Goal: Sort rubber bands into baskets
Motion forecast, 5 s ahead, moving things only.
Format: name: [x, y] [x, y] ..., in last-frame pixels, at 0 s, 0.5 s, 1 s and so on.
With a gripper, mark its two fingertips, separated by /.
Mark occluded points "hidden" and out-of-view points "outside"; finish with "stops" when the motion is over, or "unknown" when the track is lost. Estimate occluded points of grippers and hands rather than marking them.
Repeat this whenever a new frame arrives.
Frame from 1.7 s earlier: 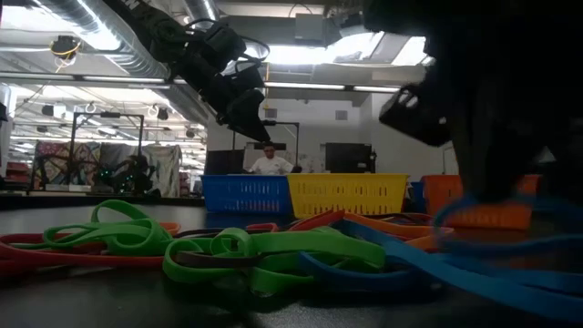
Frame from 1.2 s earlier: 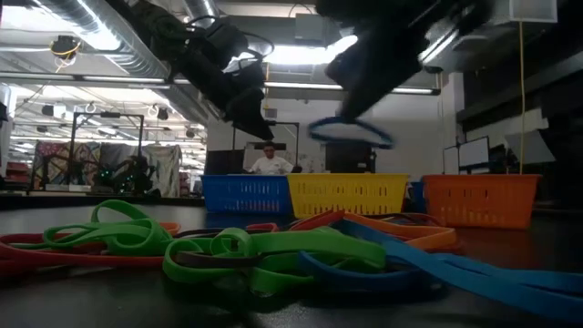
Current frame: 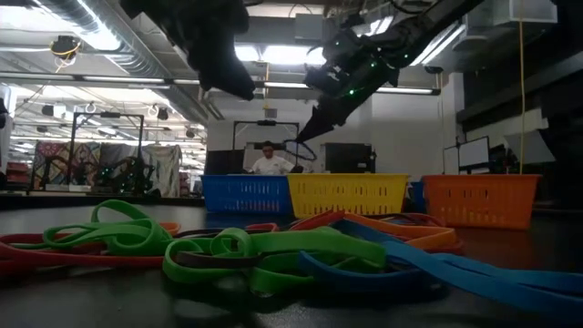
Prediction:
blue rubber band: [496, 278] [496, 278] [496, 278] [496, 278] [496, 278] [496, 278] [496, 278] [496, 278] [496, 278] [496, 278] [504, 268]
orange rubber band: [160, 230] [160, 230] [160, 230] [160, 230] [165, 228] [207, 212] [311, 153] [287, 163] [260, 172] hidden hidden
robot's left gripper: [252, 97]/[253, 90] [248, 84]/[247, 72] [228, 76]/[216, 62] [189, 185]/[157, 185] [164, 240]/[142, 242] [217, 195]/[216, 195] [291, 142]/[291, 142] [282, 151]/[281, 152] [253, 166]/[253, 166] stops
robot's right gripper: [299, 140]/[299, 140] [290, 155]/[292, 154] [295, 162]/[298, 162] [298, 153]/[300, 153] [327, 94]/[323, 99] [397, 59]/[384, 74] [452, 53]/[432, 75] [502, 58]/[477, 93] outside/[548, 146] outside/[550, 258] outside

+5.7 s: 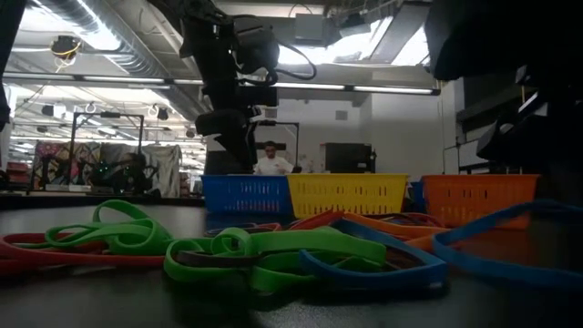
blue rubber band: [523, 246] [478, 149] [404, 79] [327, 87] [314, 116] [300, 146] [290, 169] hidden hidden hidden hidden
green rubber band: [132, 228] [132, 228] [132, 228] [132, 228] [132, 228] [132, 228] [132, 228] [132, 228] [132, 228] [133, 230] [161, 203]
green rubber band: [97, 236] [97, 236] [97, 236] [97, 236] [97, 236] [97, 236] [97, 236] [97, 236] [97, 236] [97, 236] [95, 224]
robot's left gripper: [255, 164]/[251, 169] [255, 164]/[252, 168] [257, 163]/[253, 168] [266, 158]/[264, 163] [270, 143]/[268, 146] [255, 119]/[252, 116] [227, 98]/[218, 80] [181, 125]/[163, 96] [140, 179]/[122, 148] [136, 232]/[117, 212] [148, 207]/[147, 205]
robot's right gripper: outside [505, 152]/[503, 153] [413, 97]/[413, 98] [331, 101]/[331, 101] [310, 139]/[310, 139] [297, 155]/[299, 153] [303, 162]/[306, 159] [312, 171]/[314, 168] [316, 174]/[317, 172] [317, 175]/[319, 173] [311, 170]/[312, 171]

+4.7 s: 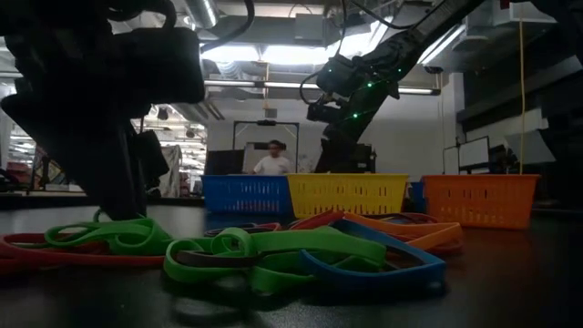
green rubber band: [134, 232] [179, 183] [218, 173] [257, 163] [268, 150] [272, 151] [304, 152] [354, 152] [405, 153] hidden hidden
green rubber band: [97, 236] [93, 217] [96, 222] [100, 227] stops
robot's left gripper: [133, 225]/[122, 215] [195, 161]/[194, 160] [269, 143]/[269, 143] [275, 149]/[275, 149] [274, 149]/[274, 149] [275, 148]/[275, 148] [281, 140]/[281, 140] [281, 144]/[280, 140] [281, 145]/[280, 139] [270, 149]/[266, 140] [191, 150]/[168, 134]
robot's right gripper: [317, 175]/[319, 174] [307, 160]/[306, 165] [299, 146]/[294, 156] [291, 151]/[288, 160] [293, 138]/[288, 152] [286, 141]/[286, 155] [286, 150]/[286, 152] [331, 140]/[331, 141] [413, 145]/[413, 145] [427, 149]/[428, 149] [425, 149]/[428, 150]

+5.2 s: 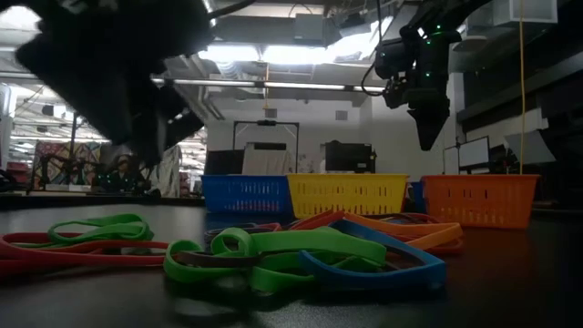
green rubber band: [101, 230] [101, 230] [111, 226] [166, 199] [266, 170] [324, 132] [332, 119] [330, 121] [331, 121] [338, 119] [381, 137]
robot's left gripper: [152, 159]/[123, 138] [147, 214]/[119, 202] [139, 229]/[120, 222] [193, 186]/[192, 186] [278, 177]/[278, 177] [335, 113]/[335, 112] [330, 113]/[330, 113] [331, 112]/[331, 112] [333, 110]/[333, 110] [333, 110]/[333, 109] [326, 125]/[332, 120]
robot's right gripper: [424, 149]/[427, 150] [424, 149]/[427, 150] [424, 149]/[427, 150] [405, 141]/[408, 146] [383, 128]/[385, 136] [361, 110]/[362, 120] [328, 101]/[330, 107] [336, 107]/[340, 113] [337, 109]/[340, 114] [338, 110]/[339, 110] [377, 135]/[377, 135]

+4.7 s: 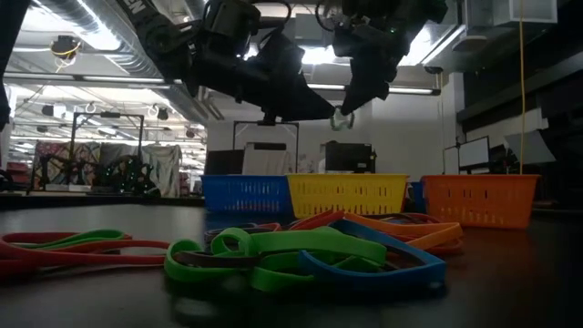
green rubber band: [342, 118] [407, 149] hidden hidden hidden hidden hidden hidden hidden hidden hidden
red rubber band: [298, 225] [298, 225] [298, 225] [298, 225] [298, 225] [300, 224] [302, 224] [306, 218] [307, 212] [311, 200] [328, 165]
robot's left gripper: [331, 113]/[334, 110] [324, 129]/[330, 123] [327, 127]/[333, 120] [330, 131]/[331, 122] [312, 165]/[302, 163] [316, 217]/[302, 217] [306, 231]/[301, 232] [311, 205]/[311, 205] [317, 196]/[316, 195] [332, 167]/[332, 167] [352, 73]/[352, 73]
robot's right gripper: [344, 114]/[344, 114] [405, 145]/[405, 145] [427, 149]/[427, 150] [419, 149]/[422, 150] [407, 148]/[411, 149] [407, 148]/[411, 149] [404, 146]/[408, 148] [403, 145]/[407, 148] [403, 145]/[407, 148] [401, 142]/[405, 146] [391, 126]/[393, 135]

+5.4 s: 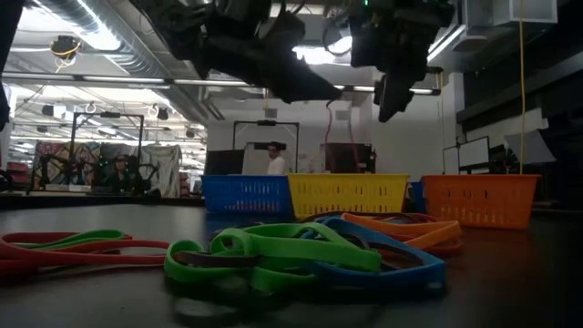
red rubber band: [419, 233] [419, 233] [419, 233] [419, 233] [419, 233] [419, 233] [419, 233] [418, 232] [413, 220] [401, 178] [388, 146]
dark brown rubber band: [358, 220] [358, 220] [358, 220] [358, 220] [358, 220] [358, 220] [358, 220] [358, 220] [358, 219] [358, 213] [361, 205]
orange plastic basket: [480, 200] [480, 200] [480, 200] [480, 200] [483, 199] [486, 199] [489, 201] [486, 201] [477, 201] [468, 201] [468, 201]
robot's left gripper: [341, 93]/[341, 93] [332, 112]/[332, 111] [331, 115]/[333, 112] [328, 121]/[330, 118] stops
robot's right gripper: [385, 109]/[382, 120] [394, 99]/[385, 108] [425, 134]/[414, 145] [428, 155]/[420, 167] [442, 209]/[435, 214] [439, 215]/[431, 222] [437, 218]/[434, 221] [435, 220]/[435, 220] [420, 219]/[420, 219] [391, 131]/[391, 131] [357, 88]/[357, 88]

